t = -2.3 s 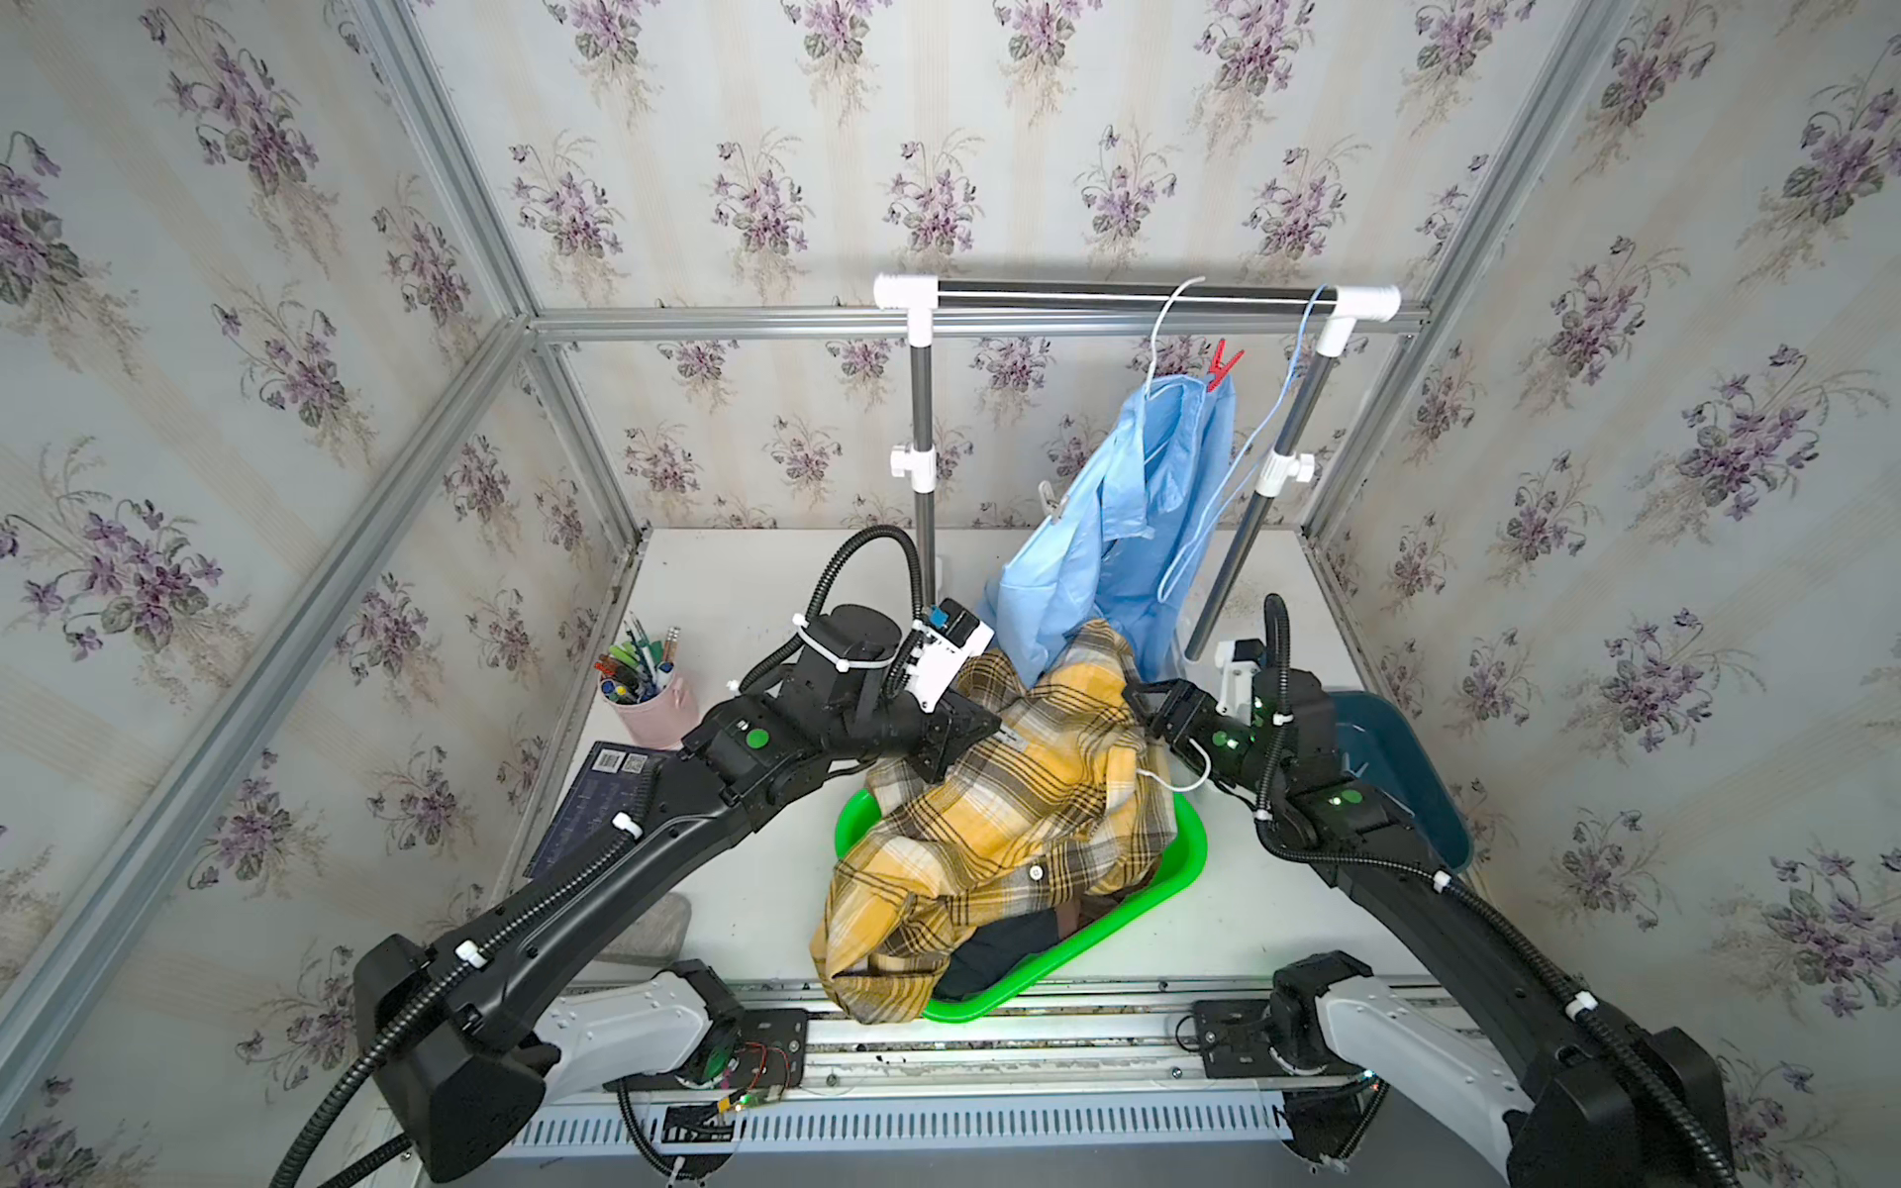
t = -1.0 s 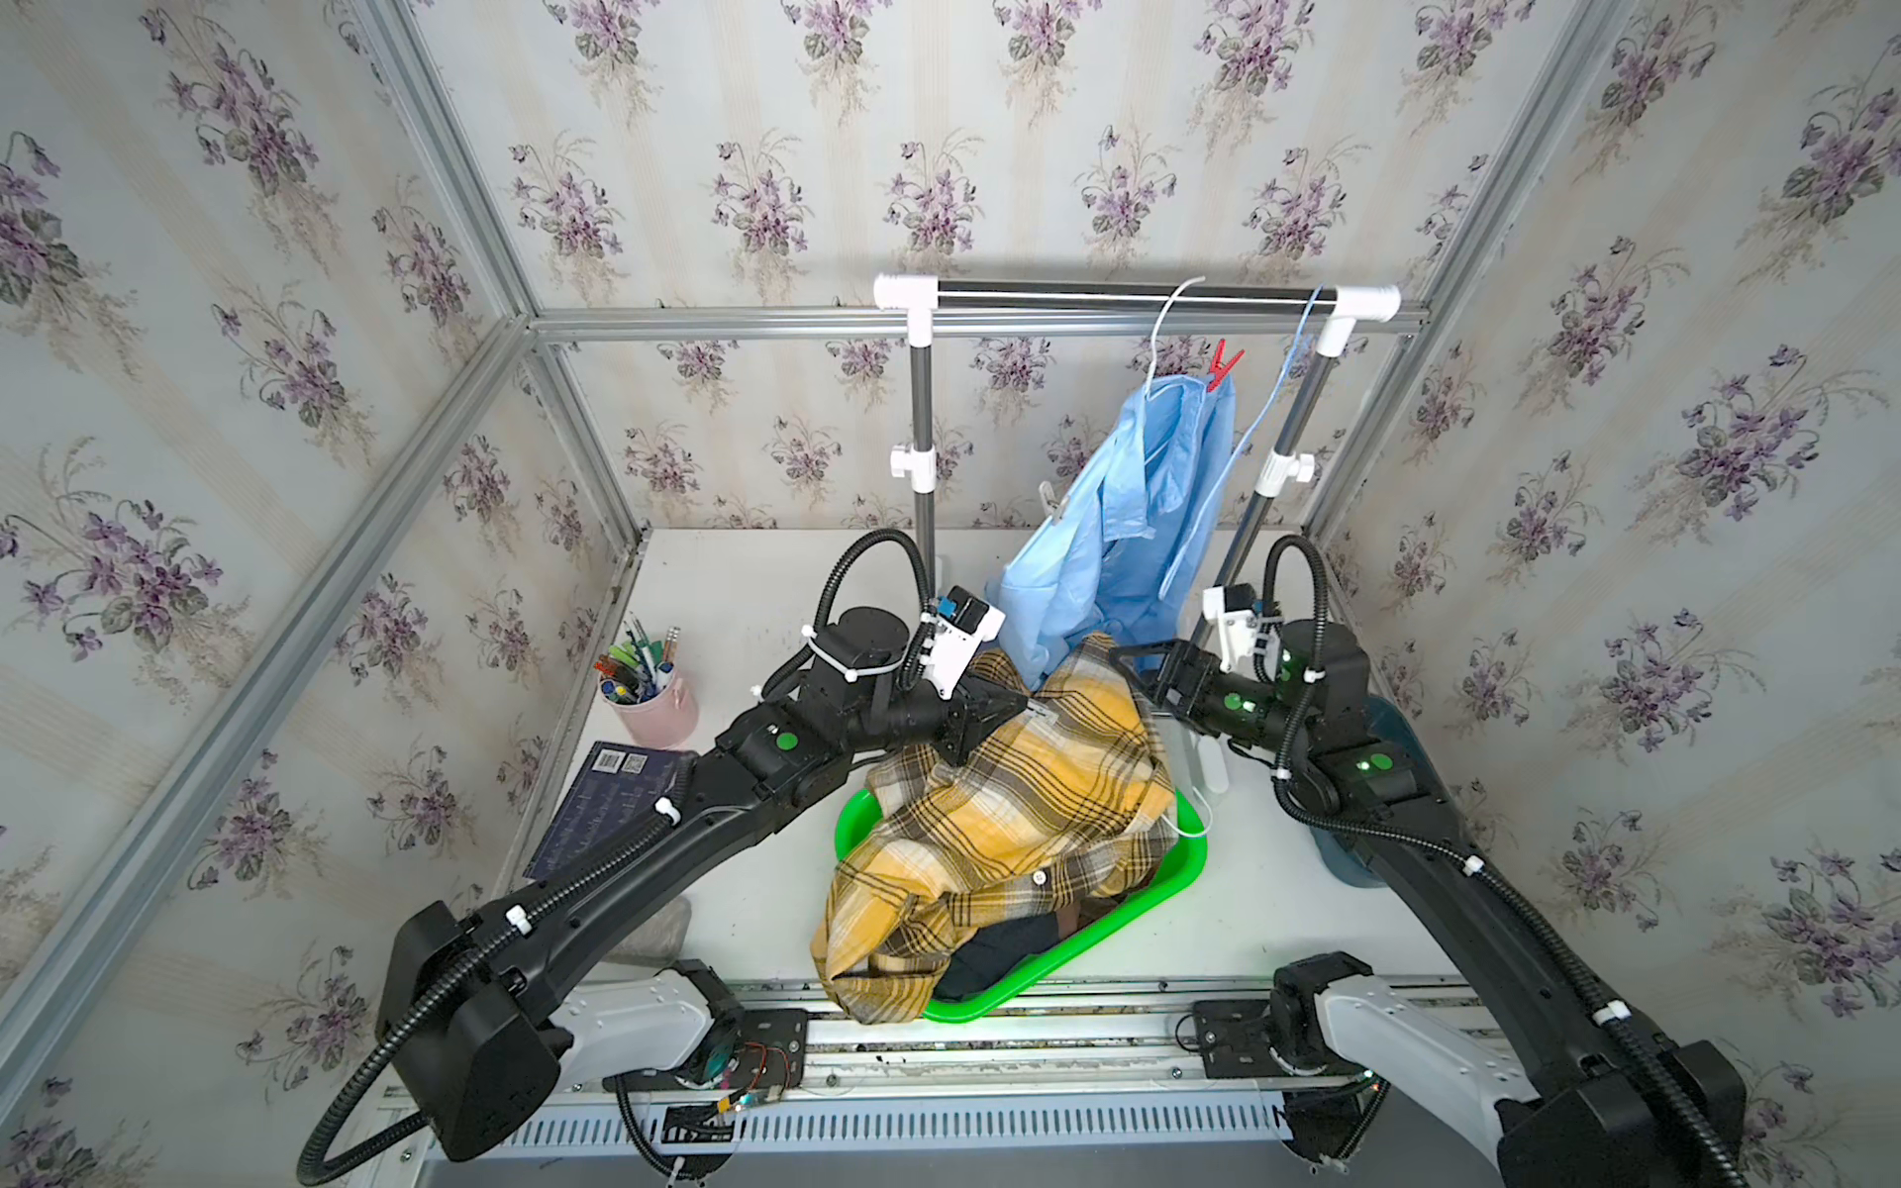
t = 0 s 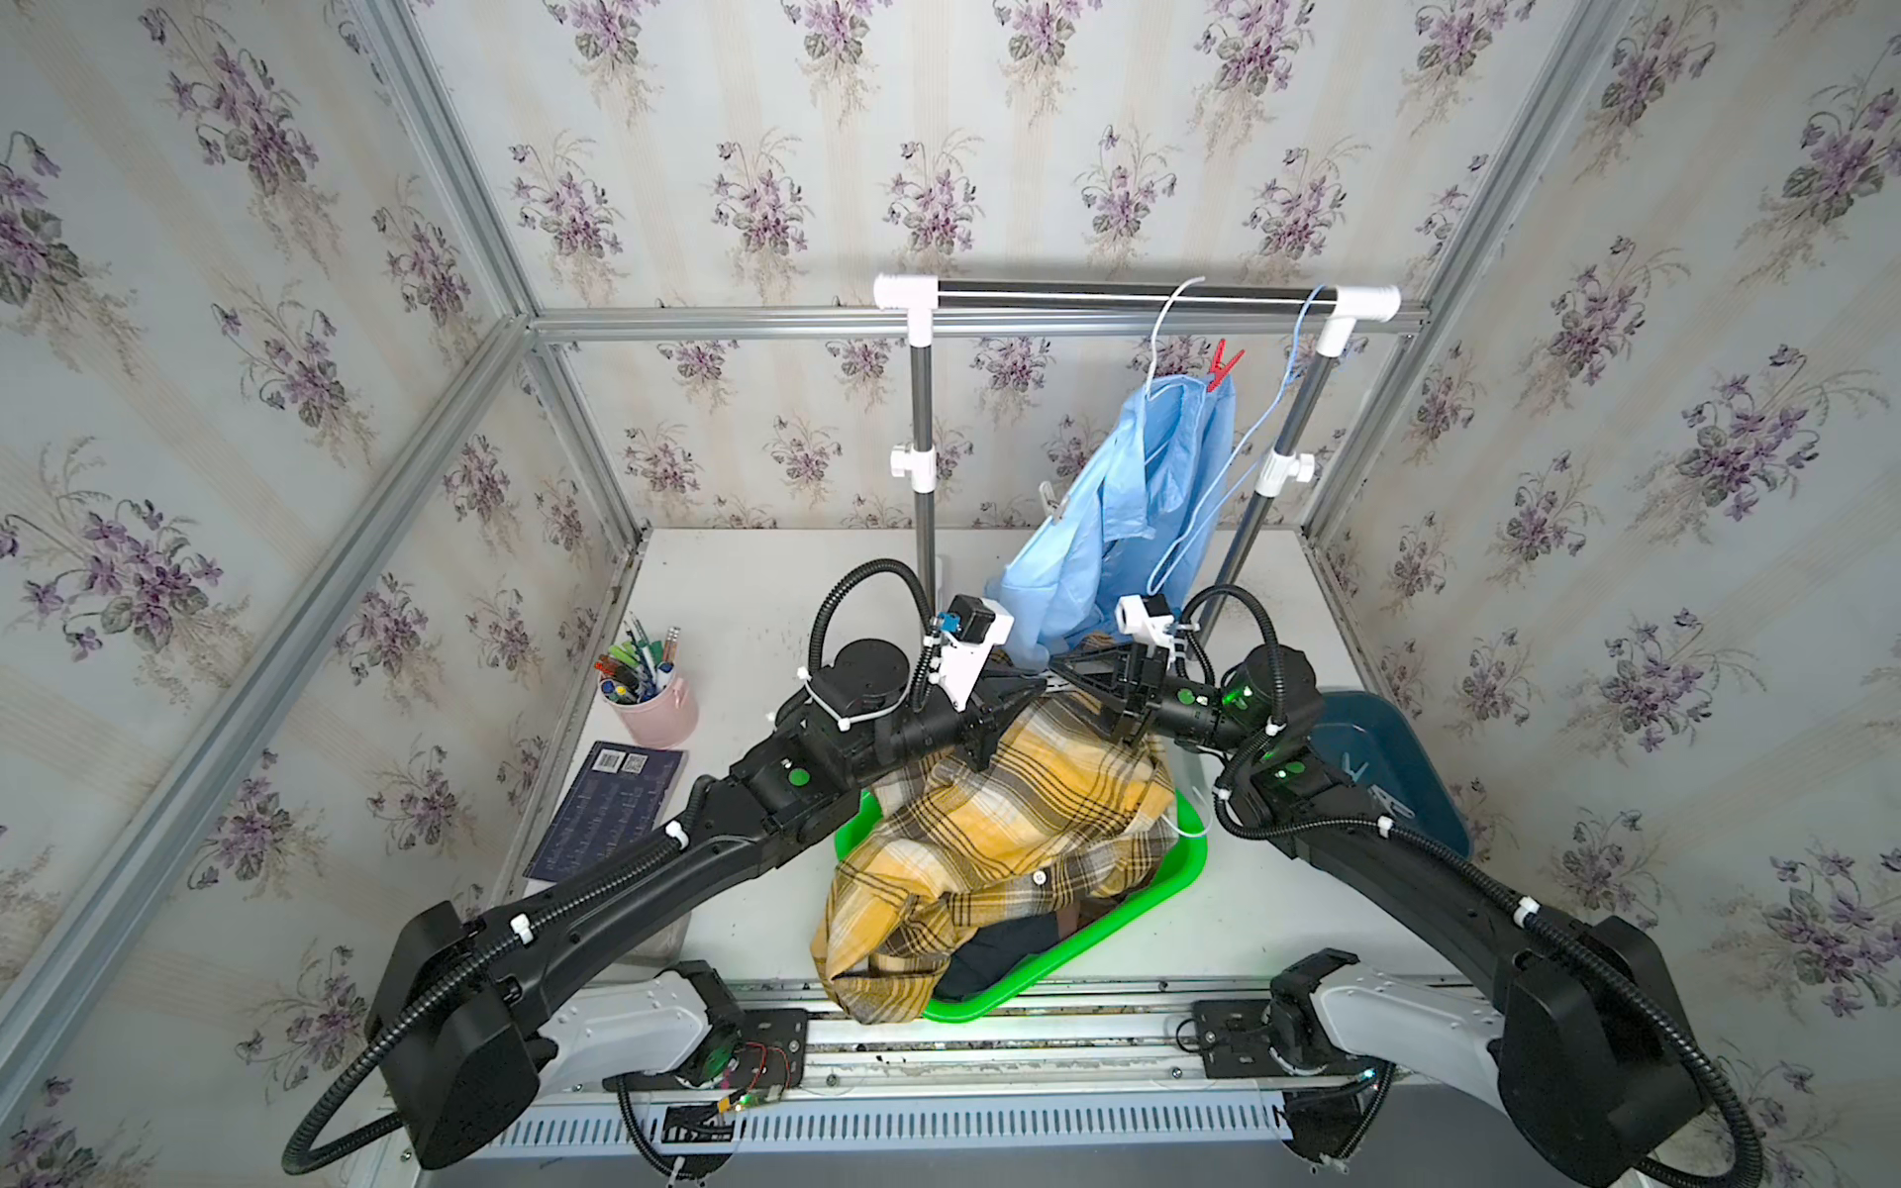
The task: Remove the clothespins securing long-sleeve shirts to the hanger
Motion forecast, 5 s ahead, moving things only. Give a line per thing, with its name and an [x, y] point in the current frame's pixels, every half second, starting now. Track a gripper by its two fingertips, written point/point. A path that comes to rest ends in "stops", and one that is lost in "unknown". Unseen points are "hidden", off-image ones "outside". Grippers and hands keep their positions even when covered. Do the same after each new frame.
yellow plaid shirt: [995, 829] [995, 829] [995, 829] [995, 829] [995, 829] [995, 829] [995, 827] [995, 823] [1001, 805] stops
white wire hanger: [1081, 787] [1081, 787] [1081, 787] [1081, 787] [1081, 787] [1081, 787] [1082, 785] [1084, 781] [1105, 731] [1108, 719] [1111, 707]
light blue wire hanger: [1239, 451] [1246, 451] [1247, 451] [1254, 451] [1264, 453] [1269, 454] stops
grey clothespin: [1054, 686] [1059, 681] [1084, 675] [1212, 713] [1304, 742] [1304, 742] hidden hidden hidden hidden hidden
robot's left gripper: [1039, 680]/[1045, 686] [1046, 686]/[1053, 693] [1009, 662]/[1063, 718] [941, 665]/[1005, 717] [915, 737]/[978, 785] [938, 783]/[997, 831] [958, 809]/[1016, 855] [954, 815]/[1011, 859] [978, 779]/[1030, 856] [988, 801]/[1019, 849] [969, 819]/[973, 825]
robot's right gripper: [1051, 663]/[1045, 684] [1048, 665]/[1046, 673] [1056, 675]/[1055, 679] [1320, 688]/[1322, 694] [1361, 714]/[1393, 760] [1221, 697]/[1251, 720] [1171, 789]/[1192, 806] [1168, 795]/[1174, 802] [1195, 673]/[1196, 675] [1201, 618]/[1201, 619] [1206, 600]/[1207, 601]

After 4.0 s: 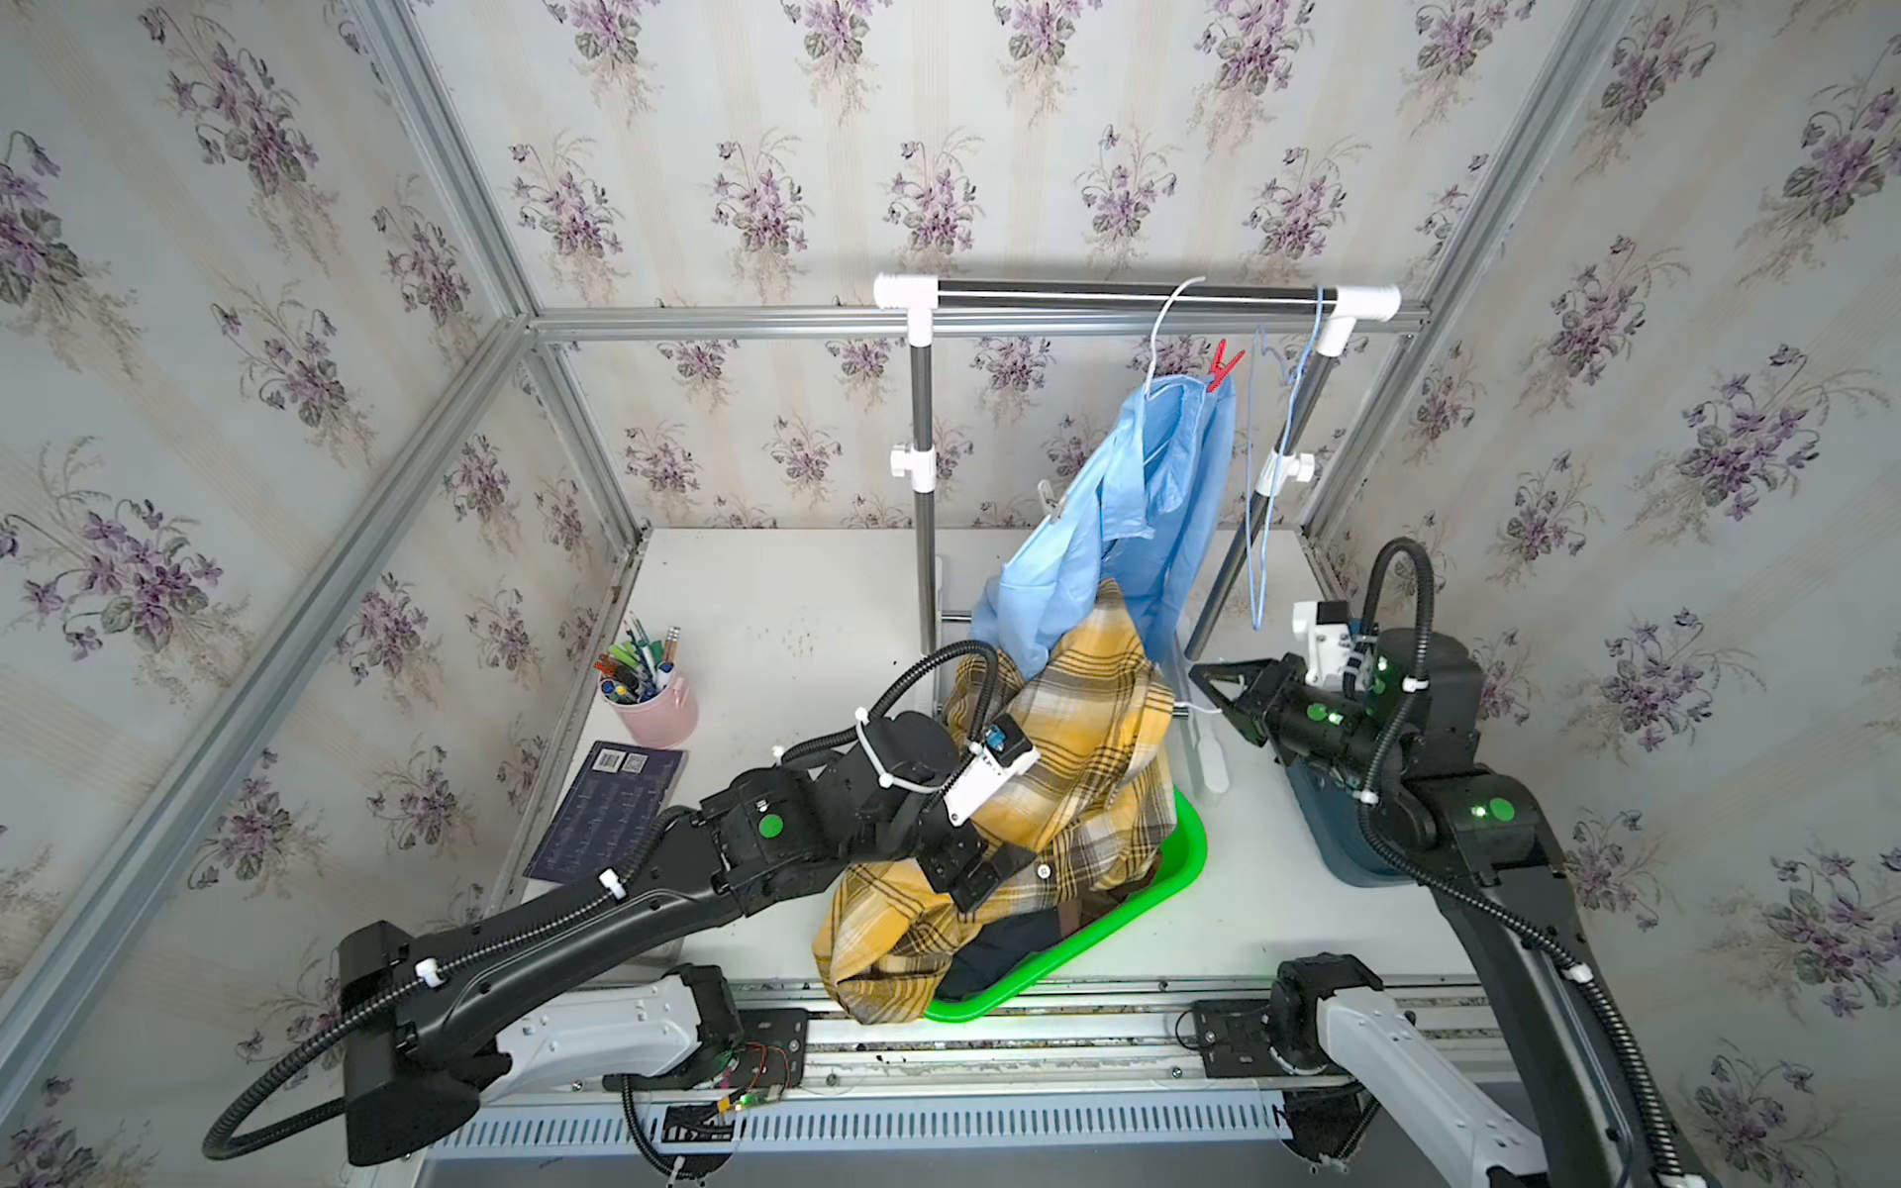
white wire hanger: [1105, 731] [1108, 719] [1111, 707] [1114, 695] [1125, 710] [1127, 728] [1120, 742] [1120, 741] [1120, 737] [1093, 757] [994, 678]
robot's left gripper: [978, 779]/[1030, 856] [988, 801]/[1019, 849] [969, 819]/[973, 825] [926, 812]/[928, 814] [873, 780]/[875, 781] [985, 743]/[987, 745] [962, 753]/[1016, 829] [1086, 811]/[1116, 891] [1103, 807]/[1118, 844] [1074, 786]/[1076, 789] [913, 754]/[916, 757]
robot's right gripper: [1195, 673]/[1196, 675] [1201, 618]/[1201, 619] [1207, 600]/[1207, 601] [1223, 587]/[1224, 588] [1272, 565]/[1274, 567] [1232, 638]/[1233, 639] [1230, 640]/[1230, 641] [1233, 641]/[1234, 643] [1231, 632]/[1232, 634] [1219, 620]/[1230, 645] [1195, 615]/[1229, 656]

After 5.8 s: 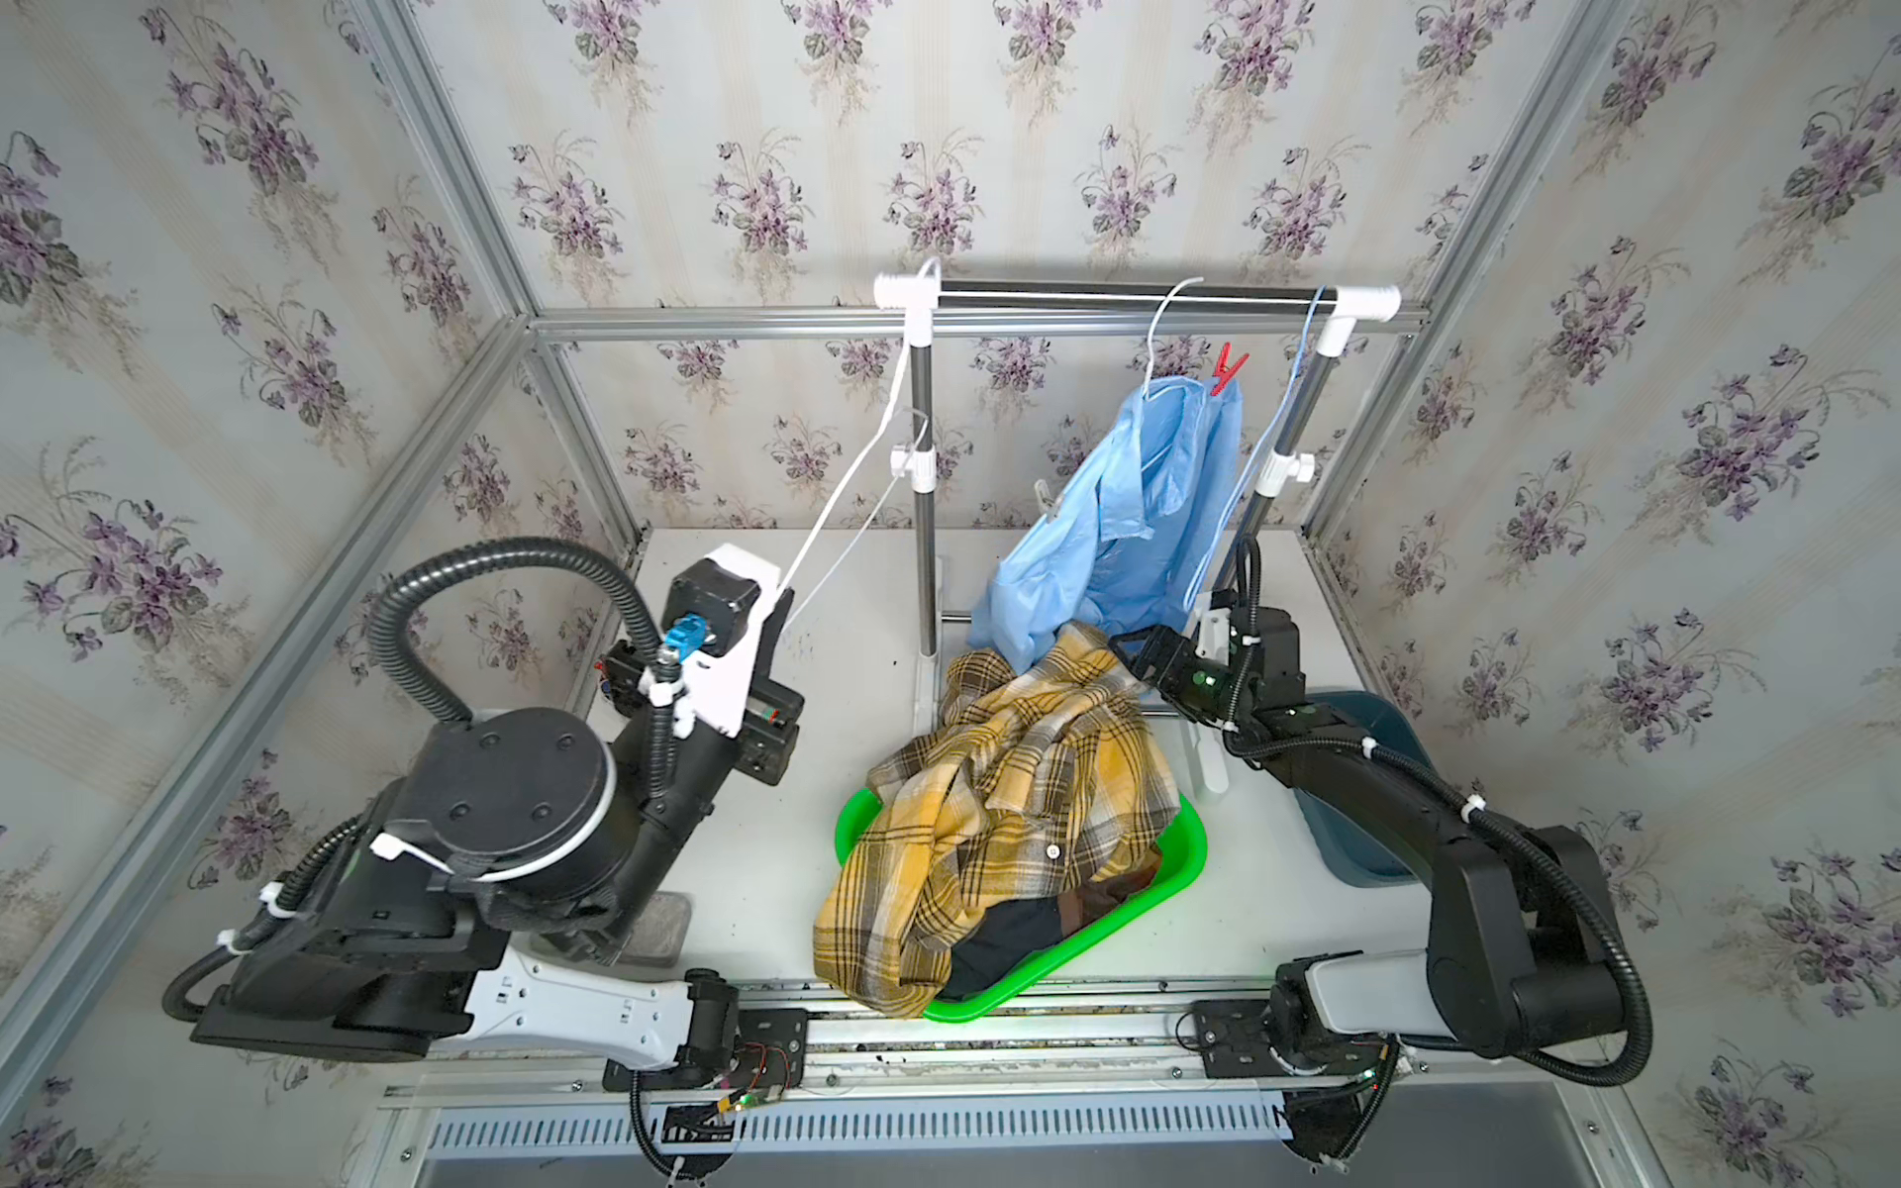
yellow plaid shirt: [995, 817] [995, 817] [995, 817] [995, 817] [995, 817] [986, 826] [984, 826] [983, 827] [996, 823] [983, 798] [965, 781]
white wire hanger: [867, 454] [945, 437] [970, 417] [965, 425] [1004, 425] [956, 454] [988, 446] [976, 446] [981, 450] [977, 444] [960, 440]
green plastic basket: [1019, 870] [1019, 870] [1019, 870] [1019, 870] [1019, 870] [1019, 870] [1019, 870] [1019, 870] [1019, 870] [994, 849] [972, 822]
robot's left gripper: [792, 593]/[797, 595] [864, 566]/[869, 568] [922, 510]/[926, 511] [922, 522]/[928, 524] [810, 526]/[922, 557] [726, 675]/[827, 701] [804, 831]/[886, 852] [875, 890]/[914, 897] [975, 835]/[977, 836] [964, 835]/[966, 836] [932, 800]/[934, 801]
robot's right gripper: [1114, 642]/[1149, 672] [1116, 650]/[1132, 665] [1123, 660]/[1124, 661] [1125, 669]/[1126, 670] [1101, 683]/[1102, 684] [1034, 738]/[1035, 738] [1076, 785]/[1077, 785] [1065, 785]/[1066, 785] [1074, 788]/[1075, 789] [1052, 847]/[1053, 847] [987, 846]/[1007, 849]

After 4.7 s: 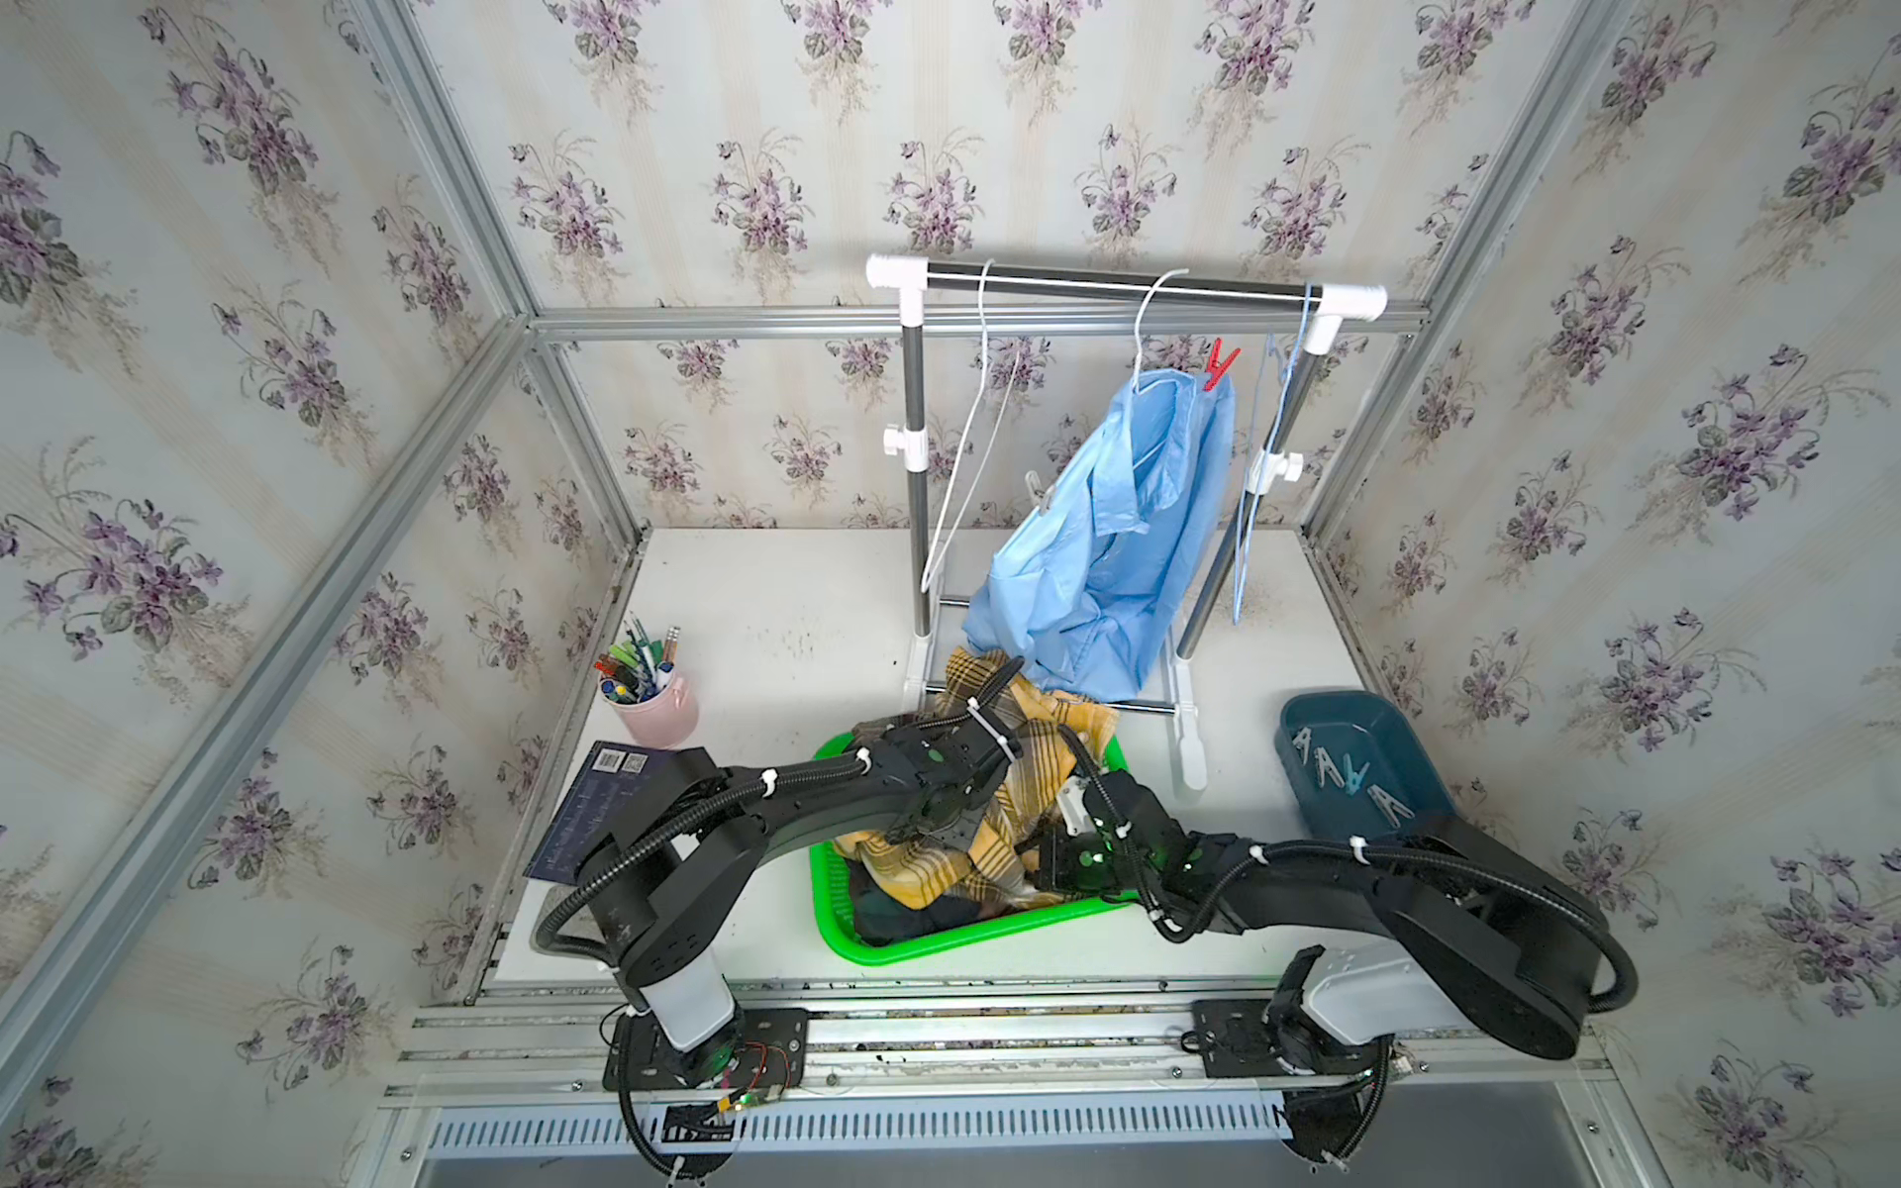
light blue shirt: [1108, 546] [1102, 538] [1102, 538] [1102, 538] [1102, 538] [1099, 538] [1098, 538] [1102, 538] [1099, 535] [1081, 532] [1028, 527]
white wire hanger: [1129, 425] [1120, 416] [1120, 416] [1120, 416] [1120, 416] [1118, 416] [1117, 418] [1117, 422] [1113, 419] [1091, 409] [1022, 391]
light blue wire hanger: [1265, 454] [1236, 448] [1227, 443] [1221, 440] [1222, 441] [1230, 446] [1239, 448] [1249, 449] [1253, 450] [1230, 443] [1207, 435]
red clothespin: [1218, 365] [1215, 362] [1215, 362] [1215, 362] [1215, 362] [1204, 356] [1199, 353] [1209, 359] [1206, 358] [1193, 353] [1143, 315]
grey clothespin: [1034, 487] [1019, 472] [1019, 472] hidden hidden hidden hidden [1013, 541] hidden hidden hidden
robot's left gripper: [940, 816]/[942, 816] [916, 791]/[947, 806] [867, 722]/[935, 758] [1015, 483]/[1094, 528] [1019, 424]/[1089, 466] [1064, 428]/[1086, 443] [1064, 417]/[1070, 421] [1059, 421]/[1104, 452] [1084, 447]/[1086, 448] [1057, 431]/[1060, 433] [984, 456]/[987, 458]
robot's right gripper: [1006, 864]/[1007, 865] [1005, 801]/[1037, 806] [1041, 775]/[1080, 782] [1076, 744]/[1119, 756] [1072, 749]/[1113, 760] [1075, 746]/[1114, 761] [1086, 720]/[1126, 735] [1084, 719]/[1123, 735] [1088, 718]/[1126, 736] [1094, 714]/[1131, 732] [1114, 698]/[1152, 721]

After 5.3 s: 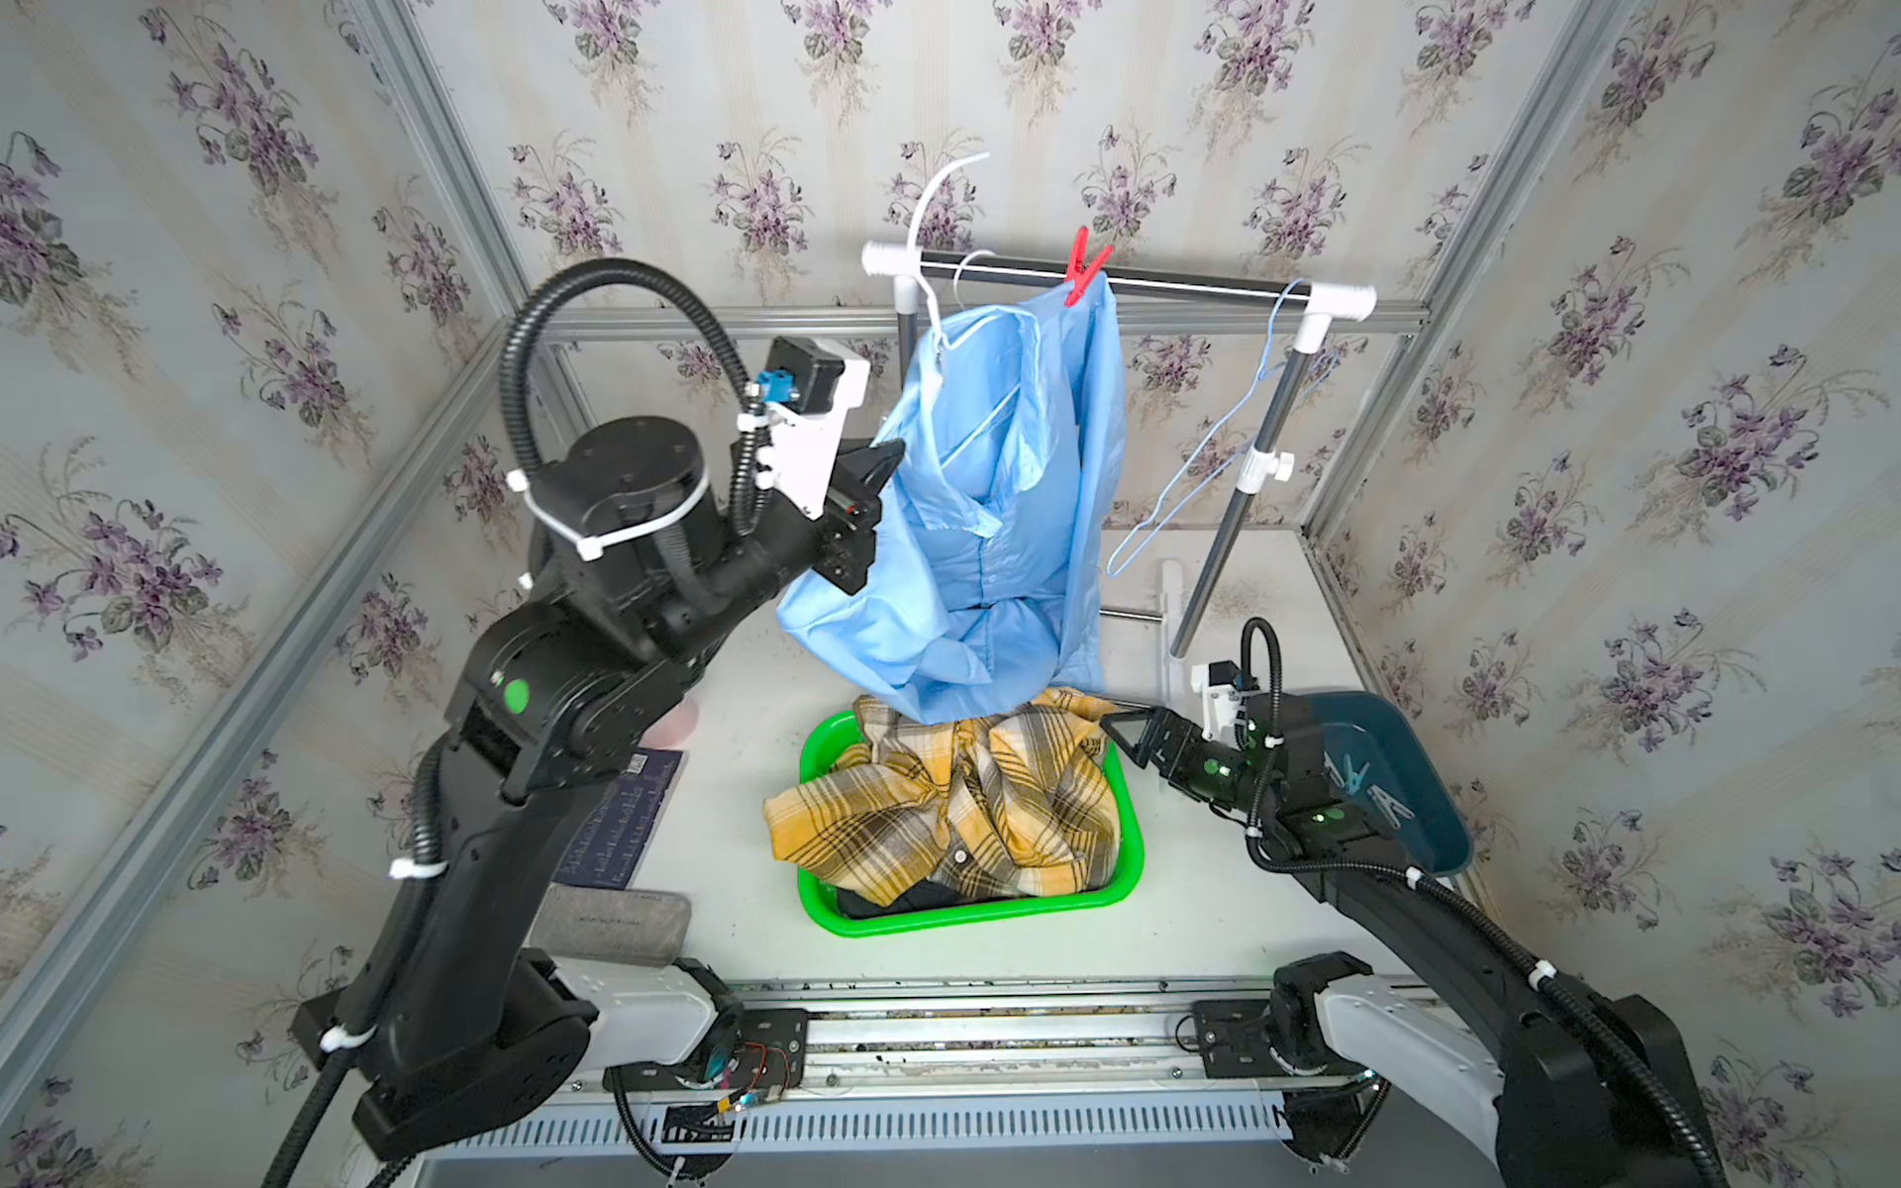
yellow plaid shirt: [956, 790] [904, 808] [861, 823] stops
light blue shirt: [974, 520] [920, 569] [876, 632] [873, 748] [864, 769] [870, 775] stops
white wire hanger: [950, 371] [903, 421] [862, 492] [850, 650] [829, 677] [838, 686] [838, 686] [840, 686] [846, 690] [864, 710] [899, 740]
light blue wire hanger: [1212, 437] [1219, 440] [1225, 443] [1230, 445] [1233, 445] [1239, 448] stops
red clothespin: [1084, 267] [1015, 317] [949, 394] [894, 582] [864, 606] [873, 612] [876, 612] [877, 612] [882, 615] [892, 631] [907, 652]
green plastic basket: [968, 814] [909, 830] [861, 843] stops
robot's left gripper: [899, 444]/[902, 447] [713, 421]/[718, 423] [818, 543]/[822, 544] [813, 690]/[816, 691] [794, 722]/[796, 723] [807, 735]/[810, 735] [810, 733]/[813, 734] [812, 733]/[815, 734] [819, 729]/[822, 730] [836, 763]/[839, 764] [877, 806]/[879, 807]
robot's right gripper: [1105, 721]/[1142, 746] [1036, 760]/[1066, 778] [1031, 720]/[1070, 739] [1058, 737]/[1099, 755] [1074, 728]/[1107, 742] [1078, 720]/[1101, 730] [1080, 732]/[1101, 739] [1092, 744]/[1102, 747] [1218, 713]/[1229, 721] [1343, 744]/[1352, 754] [1344, 733]/[1375, 769]

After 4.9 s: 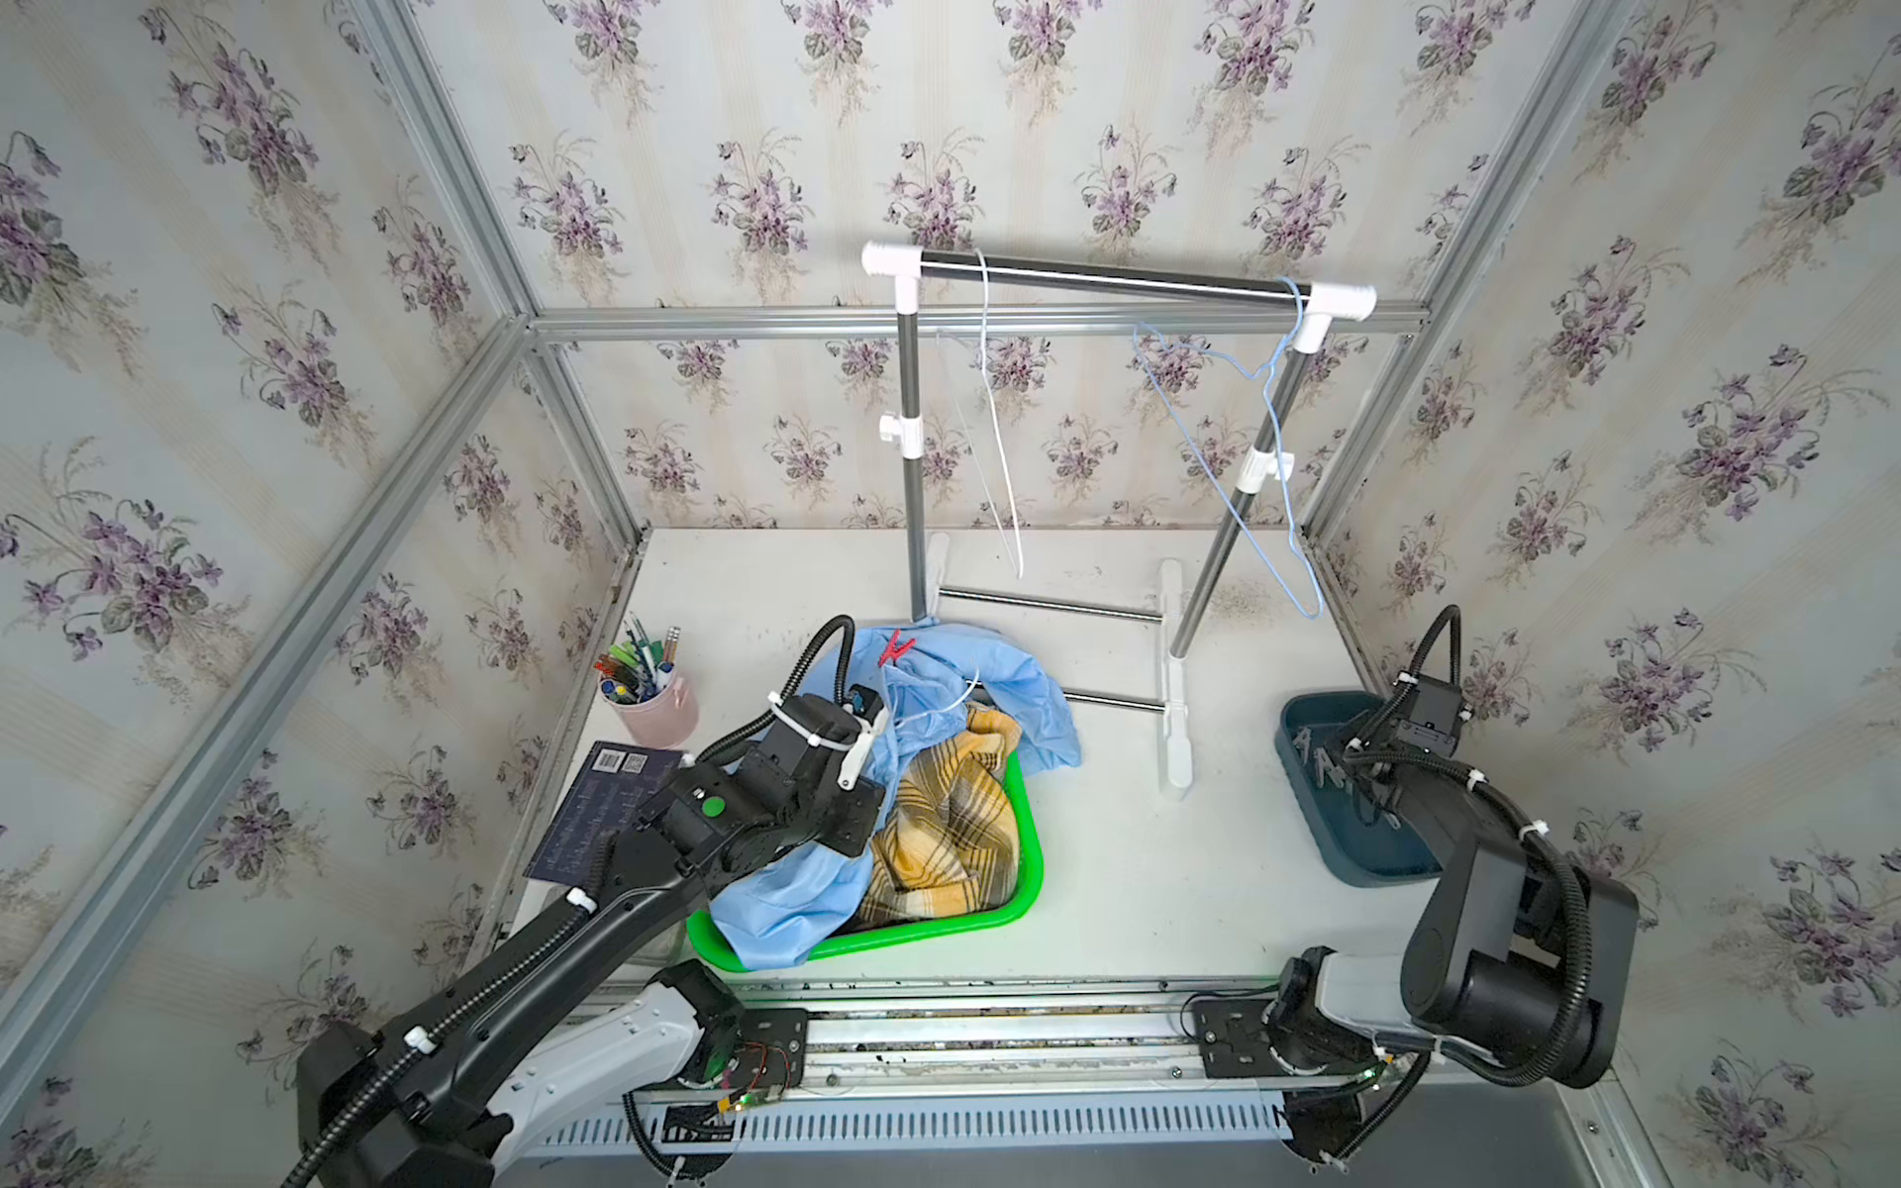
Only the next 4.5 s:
yellow plaid shirt: [861, 823] [869, 825] [968, 828] [983, 829] stops
light blue shirt: [879, 775] [895, 773] [972, 775] [978, 747] [949, 706] [952, 667] [994, 607] [975, 682] [956, 743] [938, 751]
white wire hanger: [989, 434] [968, 434] stops
white wire hanger: [888, 734] [943, 768] [1046, 767] [996, 661] [954, 632] [969, 572] [1003, 472] [1019, 537] [980, 626] [926, 642]
light blue wire hanger: [1254, 445] [1238, 445] [1220, 433] [1213, 431] [1223, 437] [1202, 419] [1227, 437] [1240, 445] stops
red clothespin: [894, 647] [960, 671] [1076, 666] [1067, 552] [1093, 524] [1153, 463] [1234, 367] [1189, 462] [1094, 538] [1033, 531]
green plastic basket: [861, 843] [869, 843] [973, 843] [989, 843] stops
robot's left gripper: [866, 799]/[868, 800] [954, 847]/[956, 848] [1086, 834]/[1089, 835] [970, 721]/[972, 723] [876, 693]/[879, 697] [886, 643]/[888, 648] [917, 527]/[920, 531] [945, 563]/[948, 567] [924, 685]/[926, 687] [865, 681]/[868, 684]
robot's right gripper: [1348, 740]/[1373, 769] [1338, 694]/[1375, 736] [1313, 686]/[1349, 725] [1225, 650]/[1268, 681] [1133, 591]/[1176, 615] [962, 605]/[996, 617] [915, 641]/[936, 644] [899, 731]/[923, 736] [982, 720]/[1026, 736] [1014, 710]/[1070, 724]

